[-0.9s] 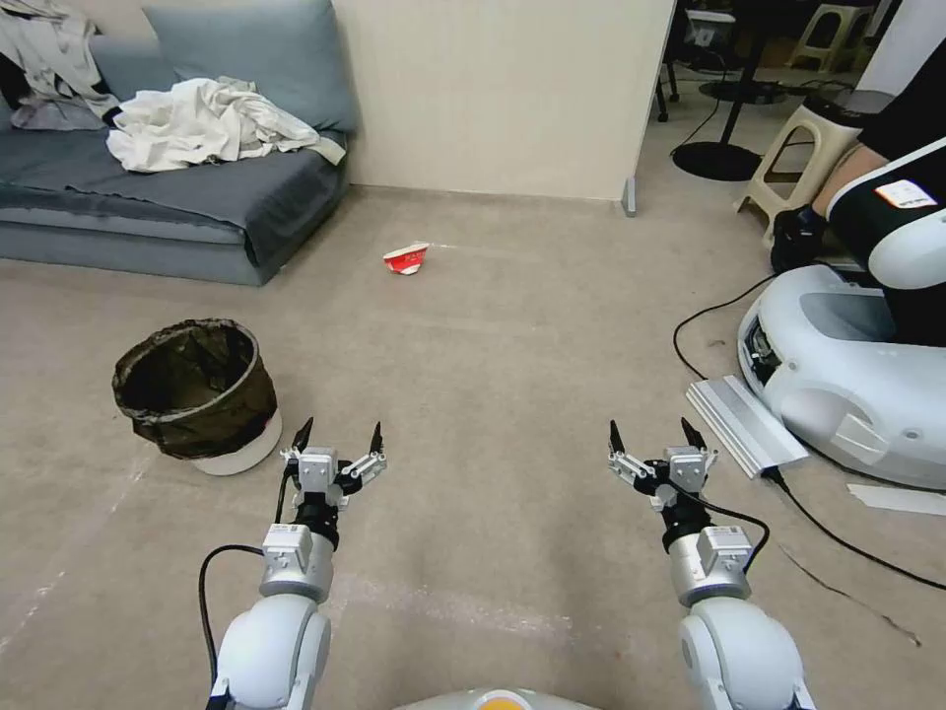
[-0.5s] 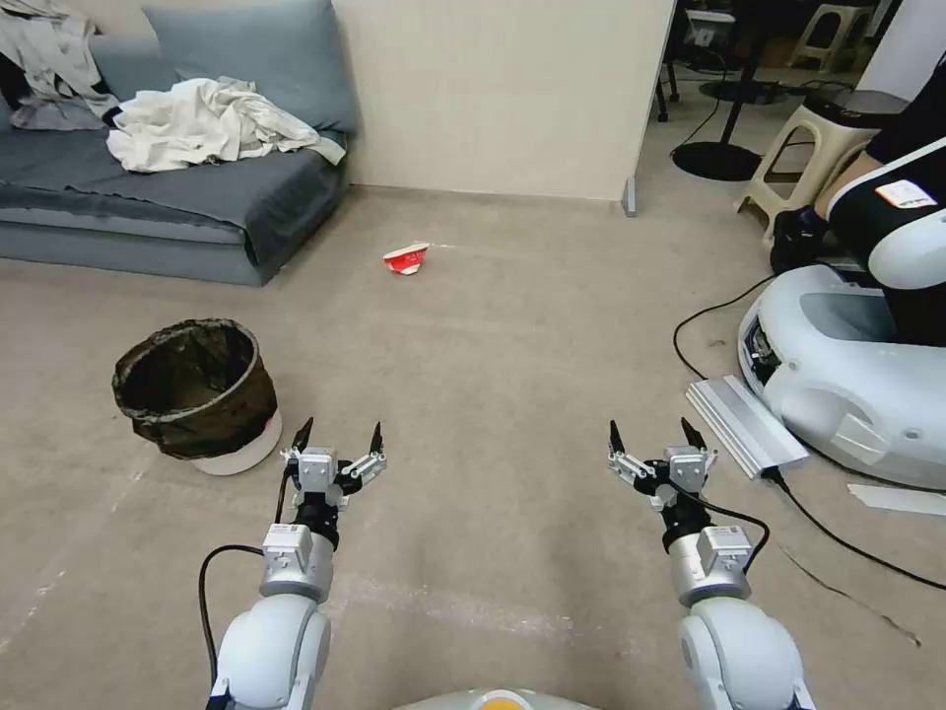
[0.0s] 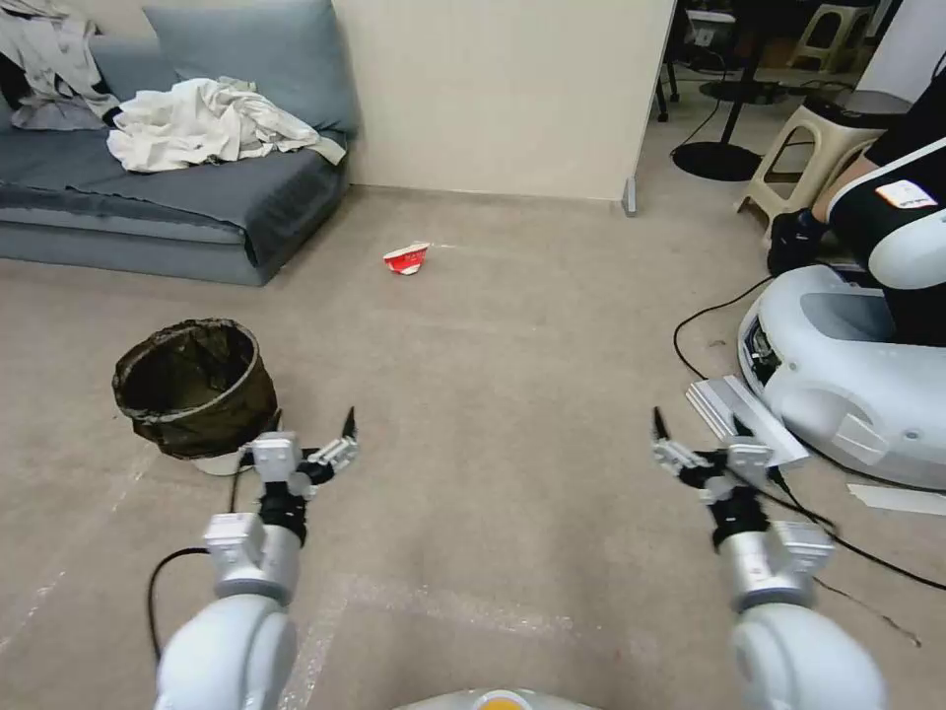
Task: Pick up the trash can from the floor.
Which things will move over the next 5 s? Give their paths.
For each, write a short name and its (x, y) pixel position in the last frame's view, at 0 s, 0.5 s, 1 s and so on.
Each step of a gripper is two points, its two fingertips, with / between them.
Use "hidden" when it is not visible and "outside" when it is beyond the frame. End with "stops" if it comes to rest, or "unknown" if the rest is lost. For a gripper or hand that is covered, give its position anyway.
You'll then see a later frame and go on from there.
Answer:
trash can with black liner: (200, 395) (200, 395) (207, 389) (259, 371) (327, 352) (368, 345) (409, 337) (431, 340) (426, 367) (421, 404) (415, 450)
robot's left gripper: (282, 411)/(354, 407) (259, 403)/(337, 399) (257, 410)/(335, 405) (248, 415)/(327, 407) (241, 416)/(321, 406) (238, 413)/(319, 404) (231, 413)/(313, 403) stops
robot's right gripper: (735, 409)/(659, 402) (791, 393)/(705, 379) (779, 393)/(696, 381) (773, 389)/(690, 380) (771, 385)/(688, 378) stops

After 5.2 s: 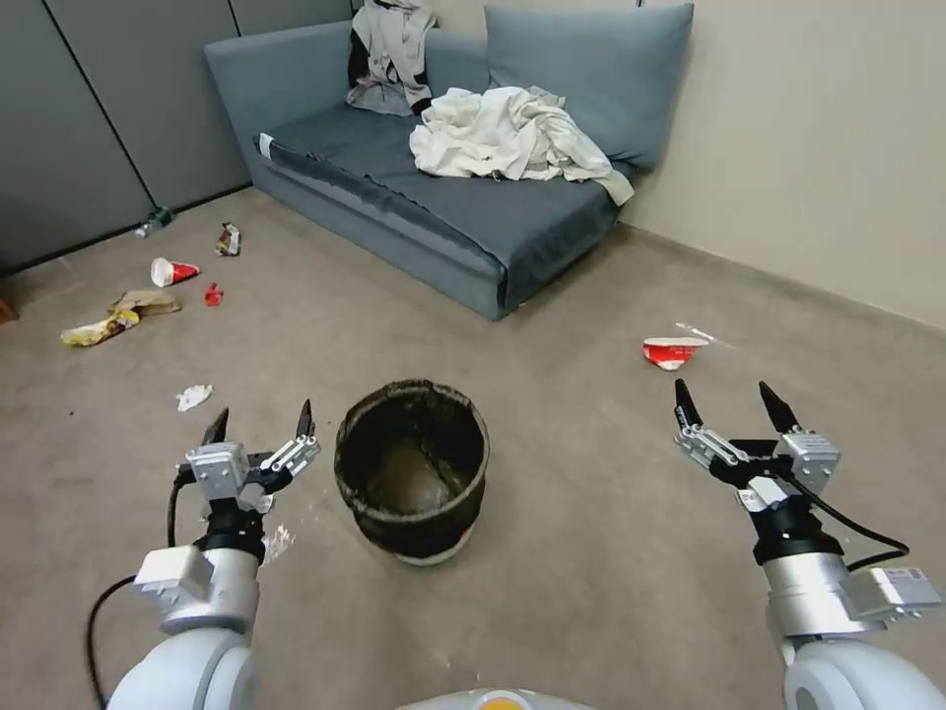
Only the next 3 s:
trash can with black liner: (412, 470) (410, 486) (411, 485) (410, 485) (409, 481) (401, 464) (389, 447)
robot's left gripper: (231, 415)/(311, 404) (303, 461)/(365, 443) (317, 494)/(375, 471) (341, 500)/(375, 485) (353, 488)/(356, 486) (341, 465)/(343, 463) (320, 456)/(322, 455)

